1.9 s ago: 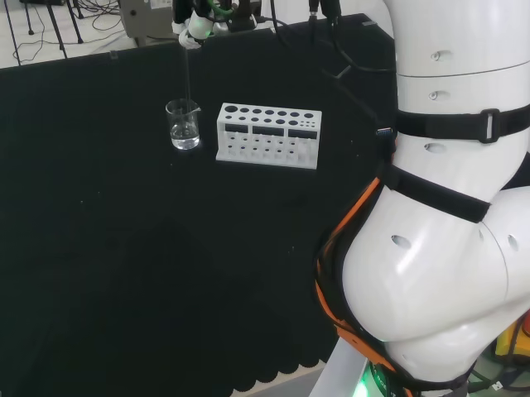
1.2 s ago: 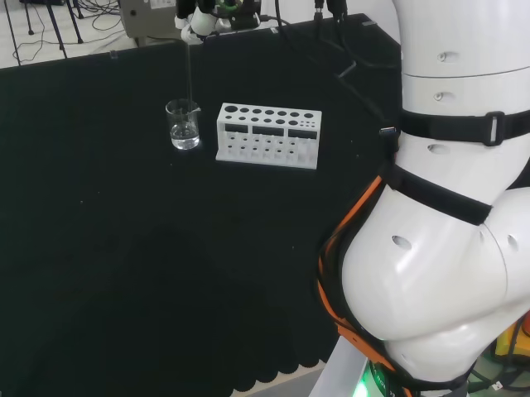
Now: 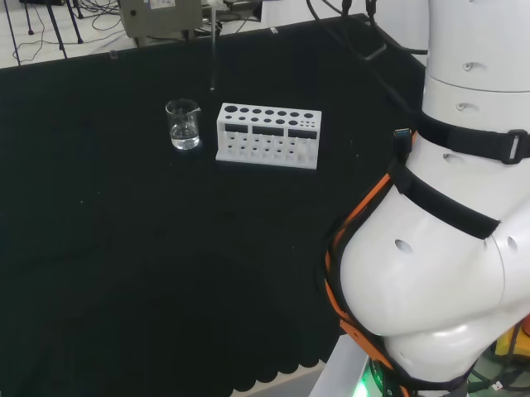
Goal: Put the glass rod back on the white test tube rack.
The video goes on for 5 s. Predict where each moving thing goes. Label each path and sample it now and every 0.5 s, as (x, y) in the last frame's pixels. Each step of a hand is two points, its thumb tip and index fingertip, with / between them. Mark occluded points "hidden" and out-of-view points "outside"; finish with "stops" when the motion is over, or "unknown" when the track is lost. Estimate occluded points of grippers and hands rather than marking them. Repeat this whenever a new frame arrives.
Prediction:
glass rod: (214, 43) (237, 45) (251, 48) (249, 50) (243, 56) (240, 61) (243, 64) (246, 66) (244, 68) (244, 69) (245, 77)
five-fingered robot hand: (214, 3)/(210, 0) (238, 7)/(234, 0) (253, 10)/(249, 0) (252, 12)/(249, 0) (246, 16)/(241, 3) (242, 21)/(237, 6) (246, 25)/(241, 10) (248, 27)/(243, 12) (247, 29)/(241, 13) (247, 30)/(242, 14) (246, 39)/(241, 24)

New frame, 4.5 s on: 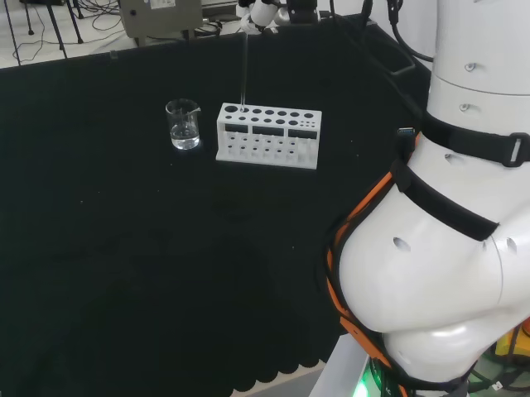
glass rod: (244, 69) (245, 77) (245, 86) (245, 92) (247, 93) (247, 94) (246, 94) stops
five-fingered robot hand: (247, 30)/(242, 14) (246, 39)/(241, 24) (246, 48)/(241, 34) (246, 55)/(241, 41) (247, 57)/(242, 43) (248, 57)/(243, 44) (246, 56)/(242, 43) (243, 55)/(241, 42) (242, 56)/(239, 43) stops

